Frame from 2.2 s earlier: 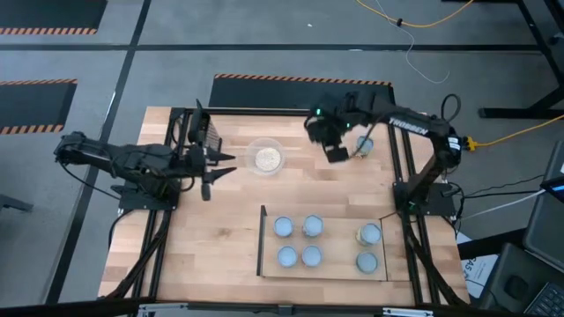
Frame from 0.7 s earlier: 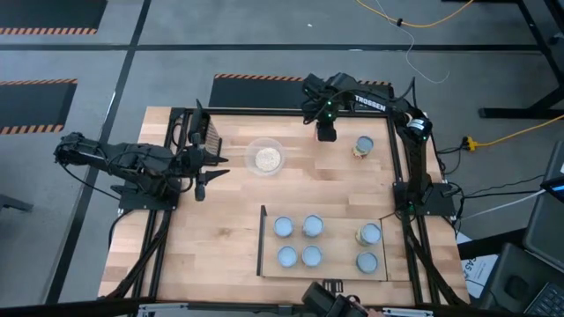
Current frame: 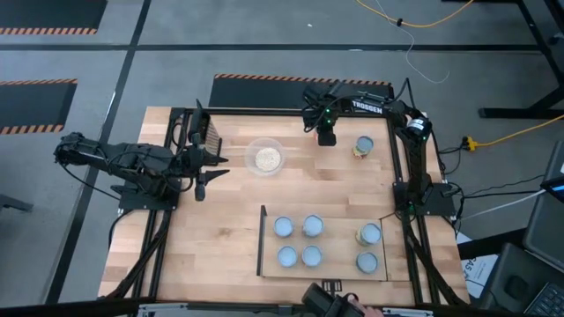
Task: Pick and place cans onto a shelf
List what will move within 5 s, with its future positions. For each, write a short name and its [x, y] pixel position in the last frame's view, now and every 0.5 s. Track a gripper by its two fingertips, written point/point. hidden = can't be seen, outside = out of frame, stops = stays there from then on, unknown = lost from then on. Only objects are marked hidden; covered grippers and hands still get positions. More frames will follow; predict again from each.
can with red label: [321, 130] [321, 130] [321, 130] hidden hidden hidden hidden hidden hidden [339, 259] hidden
robot's right gripper: [321, 135]/[321, 132] [321, 136]/[321, 132] [321, 138]/[321, 135] [321, 137]/[321, 136] [319, 138]/[319, 138] [306, 173]/[306, 173] [334, 217]/[334, 217] [344, 261]/[344, 260] [339, 265]/[339, 265] stops

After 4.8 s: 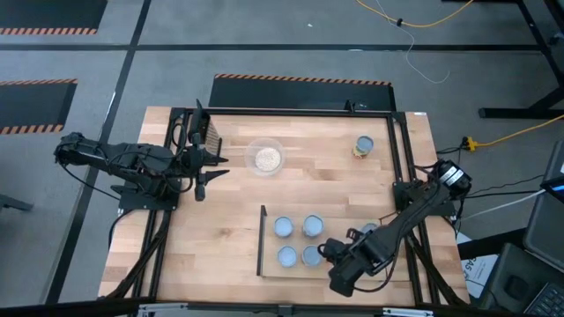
robot's left gripper: [229, 161]/[230, 170] [229, 161]/[230, 170] [229, 161]/[230, 170] [229, 161]/[230, 170] [229, 161]/[230, 170] [230, 162]/[231, 171] [247, 168]/[248, 177] [277, 173]/[278, 182] [292, 180]/[292, 188] stops
robot's right gripper: [339, 265]/[339, 264] [338, 268]/[339, 266] [337, 269]/[338, 267] [336, 271]/[337, 266] [334, 274]/[336, 268] [337, 229]/[338, 223] [349, 183]/[351, 177] [356, 164]/[358, 160] [362, 148]/[365, 145] stops

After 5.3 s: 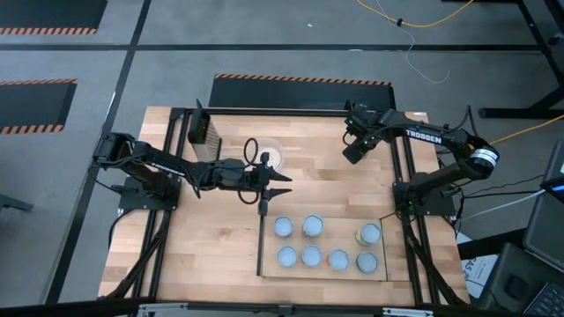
can with green and yellow label: hidden hidden hidden [340, 196] [337, 221] [337, 232] [338, 230] stops
robot's right gripper: [358, 149]/[361, 147] [359, 149]/[360, 148] [354, 154]/[355, 154] [343, 188]/[343, 187] [340, 224]/[340, 223] [341, 234]/[341, 233] [342, 234]/[342, 233] [342, 235]/[342, 232] [342, 235]/[341, 232] [342, 235]/[341, 232] [336, 236]/[336, 232]

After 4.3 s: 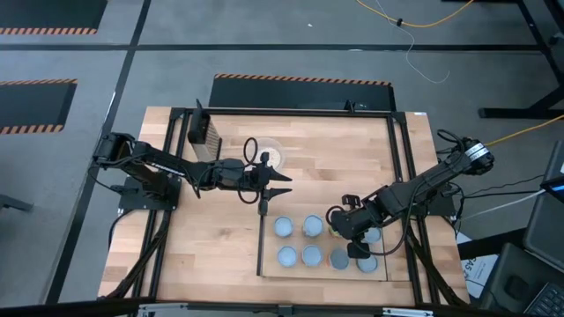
robot's left gripper: [292, 181]/[292, 190] [292, 181]/[292, 190] [292, 181]/[292, 189] [285, 171]/[285, 180] [242, 161]/[241, 171] [219, 169]/[217, 178] [219, 169]/[219, 178] [222, 174]/[222, 183] [222, 169]/[223, 177] stops
robot's right gripper: [342, 235]/[341, 232] [340, 236]/[339, 233] [336, 227]/[335, 223] [344, 199]/[343, 196] [350, 200]/[349, 196] [362, 194]/[361, 191] [369, 189]/[369, 185] [366, 187]/[366, 184] [362, 192]/[361, 189] [358, 198]/[358, 195] [359, 203]/[359, 200]

